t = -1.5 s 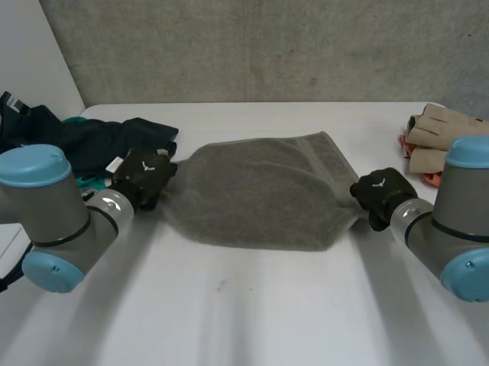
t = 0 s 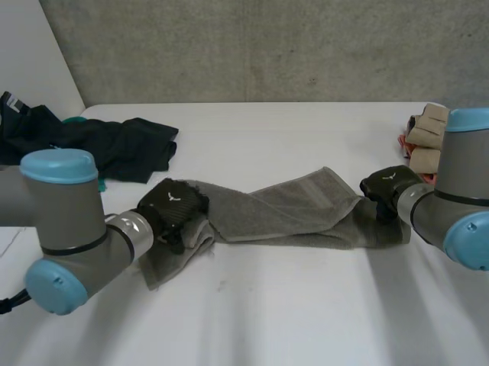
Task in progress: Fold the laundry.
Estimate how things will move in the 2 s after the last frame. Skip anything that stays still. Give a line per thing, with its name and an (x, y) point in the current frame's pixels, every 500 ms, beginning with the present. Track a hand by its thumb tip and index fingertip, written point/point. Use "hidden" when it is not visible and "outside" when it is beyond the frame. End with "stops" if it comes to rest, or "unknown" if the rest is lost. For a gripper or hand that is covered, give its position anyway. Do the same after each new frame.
gray towel: (267, 223) (273, 209) (270, 215) (251, 167) (254, 88)
left black-gloved robot hand: (186, 239)/(202, 217) (163, 182)/(173, 165) (149, 199)/(162, 186) (139, 115)/(149, 103) (116, 81)/(128, 69)
right black-gloved robot hand: (378, 213)/(367, 198) (406, 205)/(394, 192) (402, 207)/(388, 194) (412, 107)/(405, 92) (433, 56)/(426, 40)

